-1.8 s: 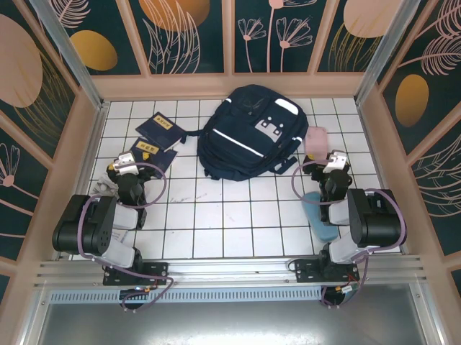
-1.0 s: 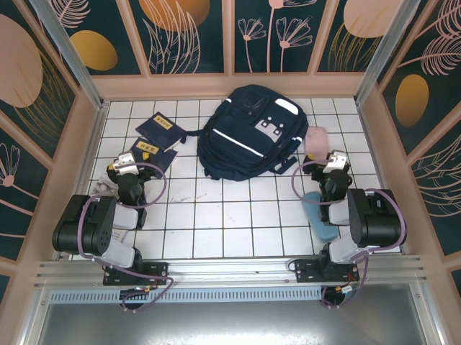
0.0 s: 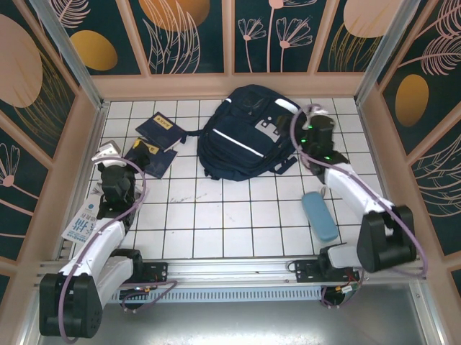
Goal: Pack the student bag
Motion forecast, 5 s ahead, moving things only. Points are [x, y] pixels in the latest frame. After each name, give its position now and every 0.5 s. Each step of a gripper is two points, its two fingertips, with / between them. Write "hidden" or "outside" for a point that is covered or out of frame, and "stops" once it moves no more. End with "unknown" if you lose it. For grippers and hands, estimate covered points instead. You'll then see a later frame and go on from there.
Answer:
navy backpack: [251, 134] [251, 134] [251, 137] [247, 152] [243, 167] [237, 168] [226, 166] [223, 165] stops
navy notebook with yellow label: [161, 131] [161, 131] [161, 131] [161, 131] [161, 131] [161, 131] [154, 129] stops
robot's left gripper: [113, 152]/[137, 141] [126, 161]/[149, 151] [135, 162]/[156, 154] [143, 157]/[163, 148] [147, 156]/[166, 147] [173, 163]/[192, 156] [194, 160]/[214, 158] [245, 166]/[258, 171] [249, 174]/[256, 178] [243, 180]/[253, 186] [244, 180]/[248, 183]
robot's right gripper: [284, 119]/[307, 126] [209, 123]/[231, 127] [206, 135]/[227, 138] [207, 176]/[230, 171] [271, 149]/[293, 158] [266, 155]/[286, 164] [253, 146]/[273, 153] [285, 152]/[304, 163] [291, 153]/[309, 165] stops

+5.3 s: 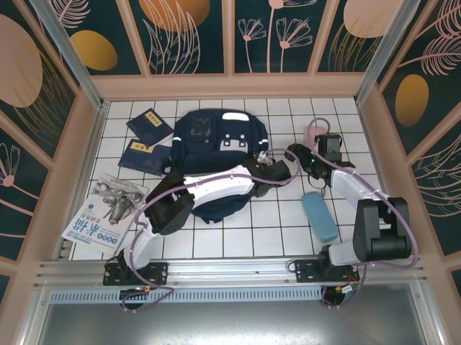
navy backpack: [218, 162] [218, 162] [216, 157] [215, 153] stops
robot's left gripper: [243, 176]/[244, 177] [238, 168]/[239, 168] [230, 155]/[231, 155] [224, 148]/[225, 149] [222, 148]/[222, 148] stops
robot's right gripper: [289, 153]/[305, 165] [279, 152]/[291, 160] [269, 156]/[279, 159] [264, 156]/[271, 156] [254, 154]/[258, 153] [265, 140]/[269, 141] [258, 152]/[263, 154] [253, 143]/[255, 146] stops

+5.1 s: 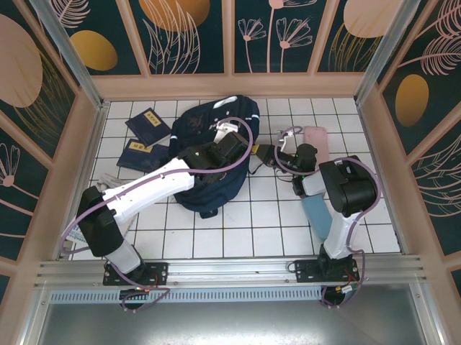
navy backpack: [214, 154] [216, 153] [219, 152] [224, 150] [224, 149] [225, 146] [225, 140] stops
robot's left gripper: [218, 147]/[219, 147] [225, 149]/[225, 150] [241, 143]/[245, 144] [230, 153]/[242, 159] [233, 165]/[238, 170] [242, 155]/[242, 155] [240, 148]/[241, 148] [239, 146]/[239, 146] [239, 146]/[239, 146] [239, 145]/[239, 145] [240, 142]/[240, 142]
robot's right gripper: [252, 147]/[253, 148] [244, 175]/[245, 175] [247, 185]/[248, 186] [261, 171]/[262, 173] [261, 174]/[263, 175] [259, 175]/[261, 176] [270, 168]/[276, 171] [265, 162]/[271, 163] [261, 166]/[264, 167] [263, 164]/[263, 164] [244, 181]/[244, 181]

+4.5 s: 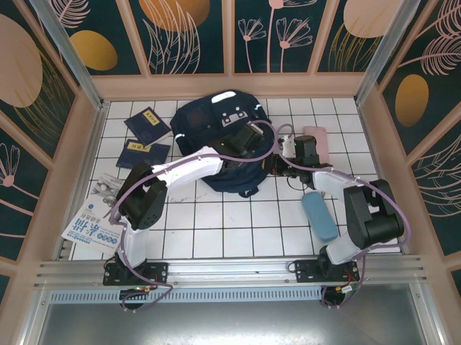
robot's left gripper: [239, 145]/[239, 145] [240, 142]/[241, 142] [240, 142]/[241, 142] [238, 143]/[239, 143] [235, 140]/[240, 143] [217, 157]/[228, 158] [230, 175]/[236, 175] [229, 175]/[234, 174] [221, 173]/[226, 172] [223, 177]/[229, 176] [218, 174]/[224, 173]
robot's right gripper: [263, 164]/[263, 164] [244, 181]/[245, 181] [254, 174]/[260, 176] [265, 159]/[271, 166] [249, 152]/[252, 158] [245, 148]/[247, 154] [239, 147]/[241, 152] [236, 147]/[237, 153] [232, 150]/[234, 155] [229, 149]/[231, 153] [225, 150]/[228, 155]

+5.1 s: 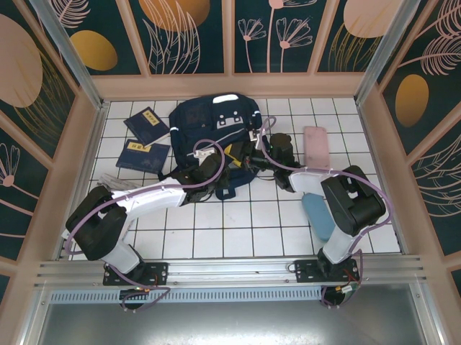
navy backpack: [217, 142] [216, 140] [218, 139] [219, 139] [219, 139] [219, 138] [220, 136] [221, 135] [220, 133] [225, 134] [226, 134]
robot's left gripper: [218, 174]/[222, 173] [214, 172]/[214, 172] [205, 172]/[205, 172] [214, 174]/[223, 174] [219, 178]/[225, 178] [218, 176]/[218, 177] [208, 174]/[208, 174] [196, 169]/[196, 169] [188, 164]/[188, 164] [206, 167]/[206, 167] [217, 174]/[217, 174]
robot's right gripper: [225, 150]/[227, 155] [225, 155]/[229, 159] [237, 157]/[239, 159] [239, 157]/[241, 159] [238, 157]/[241, 160] [242, 156]/[244, 159] [248, 157]/[249, 158] [253, 154]/[254, 155] [266, 148]/[269, 152] [249, 140]/[255, 146] [244, 144]/[250, 153]

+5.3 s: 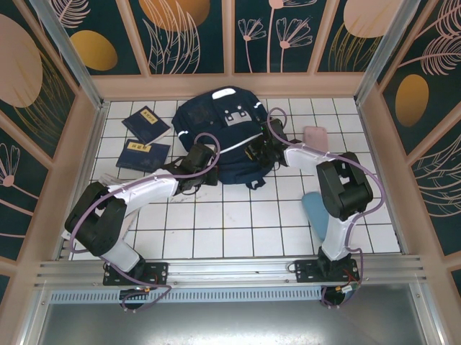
navy backpack: [226, 134] [234, 139] [242, 145] stops
white book with sketch cover: [107, 213] [107, 213] [107, 213] [107, 213] [107, 213] [127, 210] [153, 206] [155, 208] [157, 209] [171, 205] [171, 205]
robot's left gripper: [214, 172]/[214, 173] [201, 166]/[201, 166] [189, 155]/[206, 155] [139, 175]/[161, 163] [140, 187]/[162, 175] [163, 187]/[183, 177] [190, 200]/[212, 192] [159, 184]/[180, 172] [172, 184]/[192, 175] [190, 198]/[211, 191] [163, 201]/[183, 187]
robot's right gripper: [249, 152]/[249, 152] [257, 156]/[257, 157] [265, 156]/[272, 165] [254, 154]/[267, 163] [251, 152]/[264, 161] [251, 152]/[264, 160] [253, 152]/[265, 160] [243, 153]/[256, 160] [239, 153]/[257, 161] [240, 154]/[256, 162] [204, 171]/[215, 171]

